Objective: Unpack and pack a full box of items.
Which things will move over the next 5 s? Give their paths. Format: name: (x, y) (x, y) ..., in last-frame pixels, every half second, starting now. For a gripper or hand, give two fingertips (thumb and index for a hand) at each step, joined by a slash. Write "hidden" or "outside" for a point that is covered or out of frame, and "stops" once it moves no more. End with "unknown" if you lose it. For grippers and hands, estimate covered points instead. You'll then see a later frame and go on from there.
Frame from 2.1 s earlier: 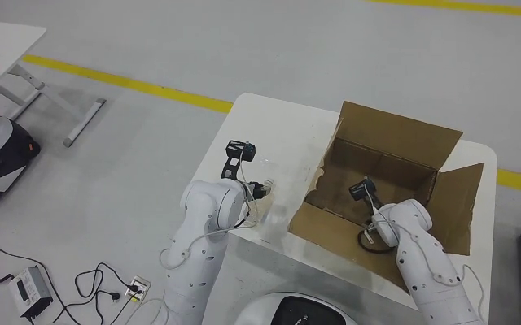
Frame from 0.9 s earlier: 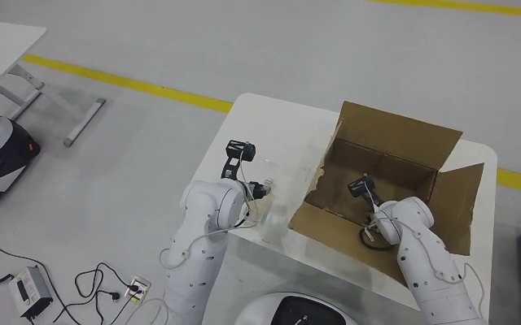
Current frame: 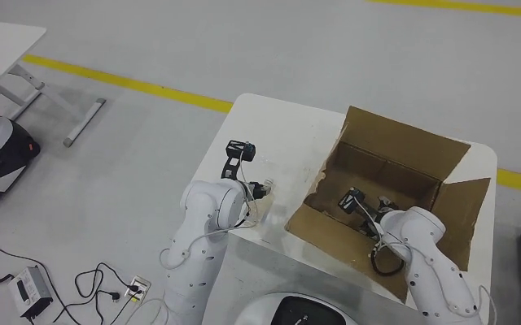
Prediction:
brown cardboard box: (386, 201) (386, 201) (386, 204) (385, 207) (385, 210) (384, 211) (385, 215) (386, 217) stops
robot's right gripper: (356, 234)/(387, 200) (356, 234)/(387, 200) (355, 248)/(378, 210) (355, 246)/(377, 208) (352, 251)/(379, 214) (353, 250)/(386, 217) (354, 256)/(387, 223) (355, 264)/(382, 227) (357, 266)/(380, 233) (358, 264)/(376, 238) (357, 262)/(372, 241)

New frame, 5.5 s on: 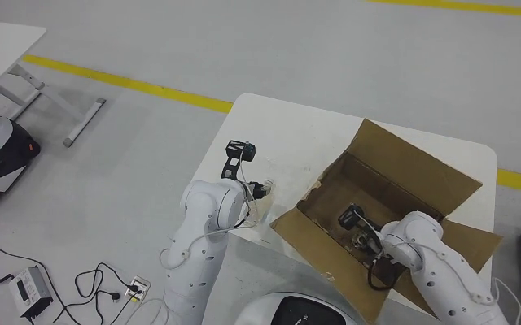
round metal flange: (362, 240) (362, 240) (361, 240) (361, 240) (361, 240) (361, 240) (379, 230) (402, 216) (439, 211) (500, 219) (518, 263)
robot's right gripper: (362, 249)/(375, 235) (357, 252)/(377, 229) (356, 250)/(370, 234) (355, 247)/(369, 232) (354, 248)/(367, 234) (357, 244)/(363, 238) (360, 224)/(367, 219) (405, 207)/(416, 201) (418, 205)/(430, 201) (494, 219)/(510, 218) (514, 263)/outside

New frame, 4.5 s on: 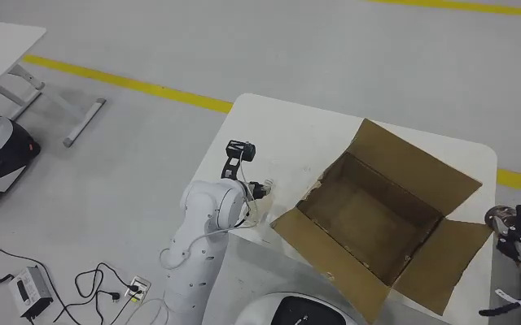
brown cardboard box: (379, 218) (379, 218) (379, 218) (379, 218) (379, 218) (379, 218) (376, 217) (371, 216) (367, 215) stops
round metal flange: (500, 219) (518, 263) (488, 294) (469, 293) (466, 291) stops
robot's right gripper: (494, 219)/(510, 218) (514, 263)/outside (484, 295)/(497, 296) (466, 295)/(477, 296) (457, 292)/(475, 291) (453, 289)/(490, 289) (474, 276)/(474, 276) (455, 240)/(455, 240) (446, 213)/(451, 212) (441, 238)/(442, 238) (423, 234)/(423, 234)

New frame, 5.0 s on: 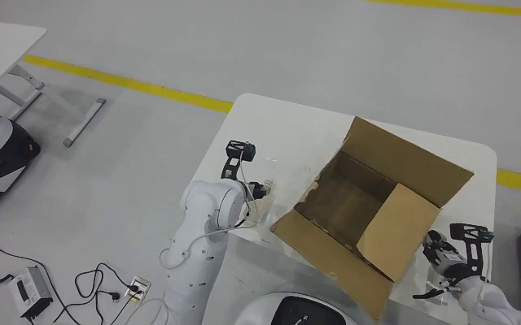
brown cardboard box: (367, 215) (354, 202) stops
robot's left gripper: (227, 179)/(273, 191) (227, 179)/(273, 191) (227, 179)/(273, 191) (227, 179)/(273, 191) (227, 179)/(273, 191) (226, 177)/(272, 188) (270, 149)/(324, 167) (291, 150)/(346, 176) (312, 156)/(366, 185) (347, 180)/(397, 204) (329, 195)/(373, 208)
robot's right gripper: (423, 234)/(423, 234) (409, 199)/(409, 199) (453, 184)/(453, 184) (491, 182)/(492, 182) (488, 182)/(489, 182) (482, 184)/(483, 184) (480, 185)/(480, 185) (461, 201)/(461, 201) (430, 205)/(431, 205) (472, 198)/(473, 198) outside

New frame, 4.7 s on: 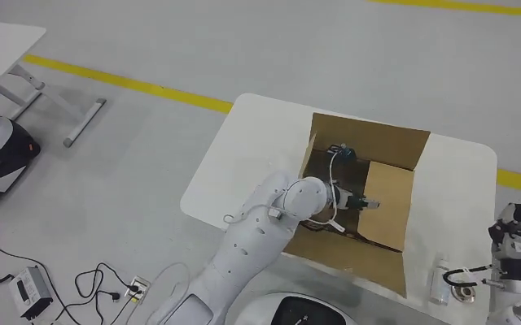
robot's left gripper: (336, 189)/(382, 207) (336, 197)/(380, 207) (355, 205)/(402, 220) (352, 208)/(399, 225) (349, 208)/(394, 219) (364, 212)/(410, 214) (385, 217)/(431, 215) (418, 226)/(472, 231) (435, 240)/(496, 254) (416, 201)/(475, 214) (348, 153)/(406, 172)
robot's right gripper: (508, 202)/(508, 202) outside (509, 218)/(510, 219) (495, 220)/(496, 221) (499, 219)/(500, 220) (477, 228)/(478, 228) (431, 218)/(431, 218) (494, 226)/(495, 226) outside (518, 209)/outside (429, 199)/(492, 195)

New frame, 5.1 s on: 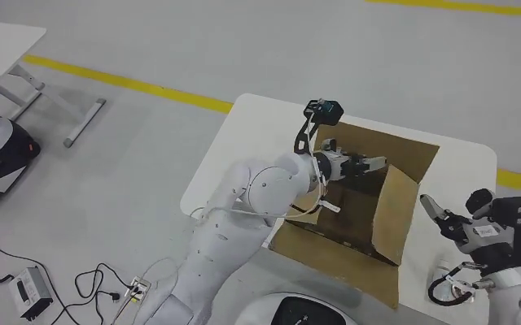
robot's left gripper: (334, 148)/(390, 163) (328, 166)/(378, 172) (372, 202)/(420, 210) (351, 190)/(396, 193) (352, 204)/(396, 207) (378, 212)/(424, 214) (418, 224)/(473, 229) (428, 236)/(486, 246) (429, 220)/(488, 235) (408, 198)/(467, 220) (347, 160)/(403, 184)
robot's right gripper: (416, 199)/(478, 194) (416, 197)/(482, 188) (443, 215)/(501, 220) (441, 229)/(442, 229) (417, 223)/(417, 223) (408, 220)/(409, 220) (497, 222)/(510, 226) outside (509, 215)/outside (477, 204)/(515, 220) (426, 207)/(463, 215)

